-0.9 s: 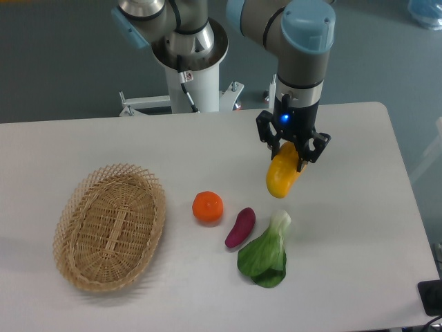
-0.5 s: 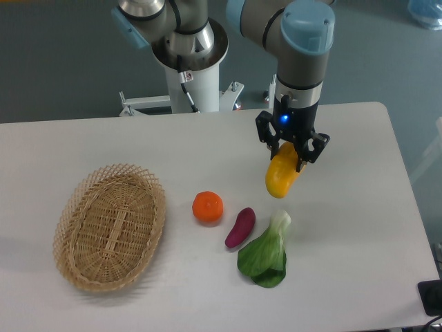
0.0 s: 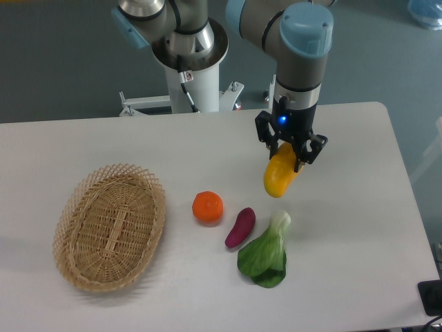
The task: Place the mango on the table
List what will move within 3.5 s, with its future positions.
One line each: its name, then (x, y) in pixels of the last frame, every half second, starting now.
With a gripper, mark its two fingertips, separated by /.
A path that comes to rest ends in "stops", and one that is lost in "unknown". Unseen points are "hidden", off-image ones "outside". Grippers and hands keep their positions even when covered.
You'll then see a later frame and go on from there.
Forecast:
yellow mango: (282, 169) (292, 164) (284, 169) (277, 172) (273, 172) (273, 174) stops
black two-finger gripper: (272, 158)/(297, 170) (289, 151)/(306, 167) (285, 158)/(298, 173) (280, 162)/(290, 176) (275, 160)/(287, 177) (277, 157)/(293, 178) (279, 153)/(300, 179) (280, 151)/(304, 179)

